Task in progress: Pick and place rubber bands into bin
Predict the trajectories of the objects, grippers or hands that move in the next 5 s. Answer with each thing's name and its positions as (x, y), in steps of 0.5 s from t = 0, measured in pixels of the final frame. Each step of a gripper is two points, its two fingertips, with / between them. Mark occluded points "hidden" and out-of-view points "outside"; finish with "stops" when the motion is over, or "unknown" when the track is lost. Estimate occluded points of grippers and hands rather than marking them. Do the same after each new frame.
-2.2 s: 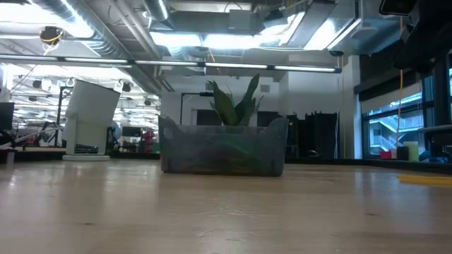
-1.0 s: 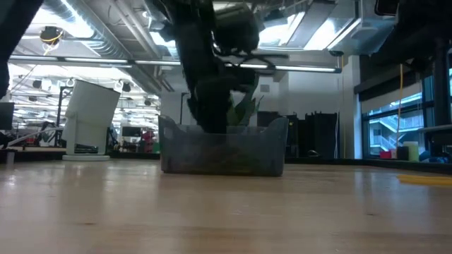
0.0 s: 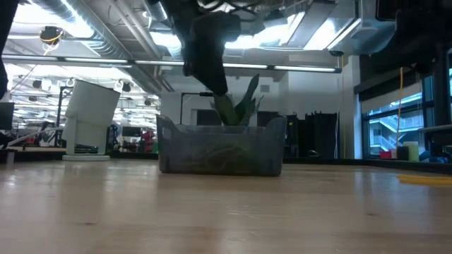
yellow rubber band: (428, 180) (428, 180) (428, 180) (428, 180) (428, 180) (417, 166) (389, 132) (361, 98) (325, 99) (284, 123) (244, 148)
robot's left gripper: (221, 98)/(224, 94) (219, 64)/(220, 62) (176, 33)/(176, 33) (141, 65)/(141, 65) (131, 62)/(131, 62) (130, 61)/(130, 61) (132, 62)/(132, 62) (128, 70)/(128, 70) (124, 68)/(124, 68) stops
robot's right gripper: (376, 72)/(376, 73) (393, 101)/(393, 102) (373, 99)/(374, 100) (405, 131)/(417, 133) (450, 183)/outside (447, 184)/(447, 184) (431, 180)/(431, 180) (385, 131)/(385, 131) (279, 40)/(279, 40) (215, 87)/(215, 87) (224, 154)/(224, 154)

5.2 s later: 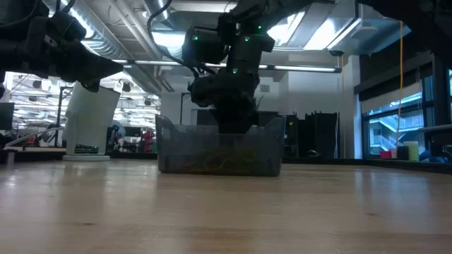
robot's right gripper: (223, 157)/(224, 157) (220, 103)/(224, 107) (243, 87)/(244, 88) (309, 74)/(309, 74) (356, 58)/(356, 58) (364, 31)/(364, 31) (365, 45)/(365, 46) (366, 52)/(363, 53) stops

